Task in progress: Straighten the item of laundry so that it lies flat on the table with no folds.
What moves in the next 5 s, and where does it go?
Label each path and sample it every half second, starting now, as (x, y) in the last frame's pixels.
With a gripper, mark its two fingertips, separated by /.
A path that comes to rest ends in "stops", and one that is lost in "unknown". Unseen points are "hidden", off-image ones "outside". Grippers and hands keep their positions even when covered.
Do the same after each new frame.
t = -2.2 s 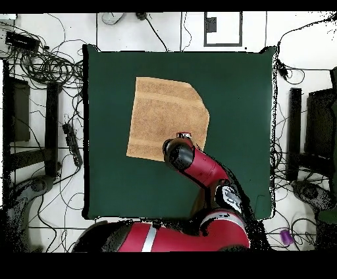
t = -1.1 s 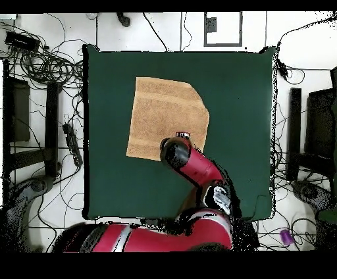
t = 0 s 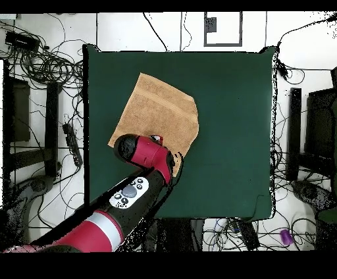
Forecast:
tan towel: (154, 123) (154, 123) (154, 123) (153, 121) (153, 119) (152, 117) (150, 112) (148, 106) stops
gripper: (165, 149)/(165, 149) (164, 149)/(164, 149) (163, 148)/(163, 148) (161, 146)/(161, 146) (159, 143)/(159, 143) (158, 141)/(158, 141) (152, 131)/(152, 131) (145, 122)/(145, 122) (146, 135)/(146, 135) (206, 165)/(206, 165) (278, 170)/(278, 170)

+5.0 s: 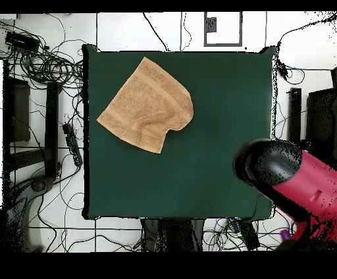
gripper: (276, 171)/(276, 171) (260, 150)/(260, 150) (236, 147)/(236, 147) (214, 147)/(214, 147) (187, 137)/(187, 137) (171, 128)/(171, 128) (177, 122)/(177, 122) (183, 130)/(183, 130) (174, 127)/(174, 127) (167, 118)/(167, 118) (173, 111)/(173, 111)

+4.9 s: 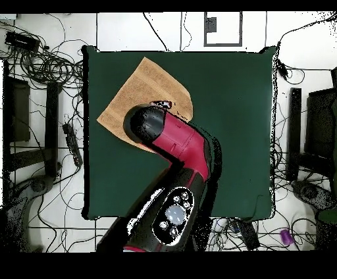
gripper: (168, 115)/(168, 115) (188, 103)/(188, 103) (197, 109)/(197, 109) (171, 127)/(171, 127) (159, 133)/(159, 133) (163, 135)/(163, 135) (165, 133)/(165, 133) (167, 125)/(167, 125) (155, 129)/(155, 129) (168, 159)/(168, 159) (231, 154)/(231, 154)

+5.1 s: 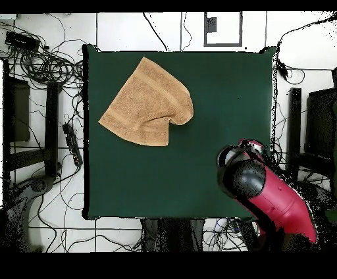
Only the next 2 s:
gripper: (253, 149)/(253, 149) (232, 146)/(232, 146) (216, 140)/(216, 140) (191, 136)/(191, 136) (187, 145)/(187, 145)

